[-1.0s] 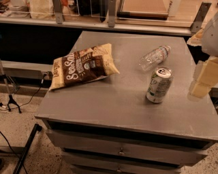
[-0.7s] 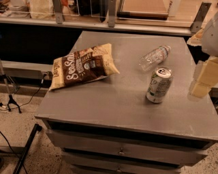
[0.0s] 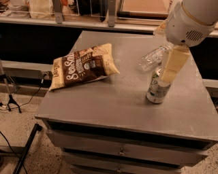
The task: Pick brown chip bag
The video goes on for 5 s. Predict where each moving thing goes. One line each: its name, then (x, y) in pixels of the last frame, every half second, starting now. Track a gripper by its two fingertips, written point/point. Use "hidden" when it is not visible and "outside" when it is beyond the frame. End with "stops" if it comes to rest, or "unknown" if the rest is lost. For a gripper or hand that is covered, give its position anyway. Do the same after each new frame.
robot gripper: (163, 85)/(161, 76) (142, 82)/(140, 72) (120, 78)/(119, 69) (103, 76)/(103, 66) (96, 75)/(96, 64) (91, 75)/(92, 63) (92, 75)/(92, 63) (93, 74)/(93, 65) (93, 71)/(92, 65) stops

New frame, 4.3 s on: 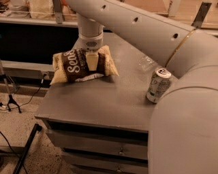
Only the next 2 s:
robot gripper: (93, 71)/(92, 65) (93, 70)/(92, 65) (93, 70)/(92, 65) (93, 68)/(93, 64) (94, 64)/(95, 60)

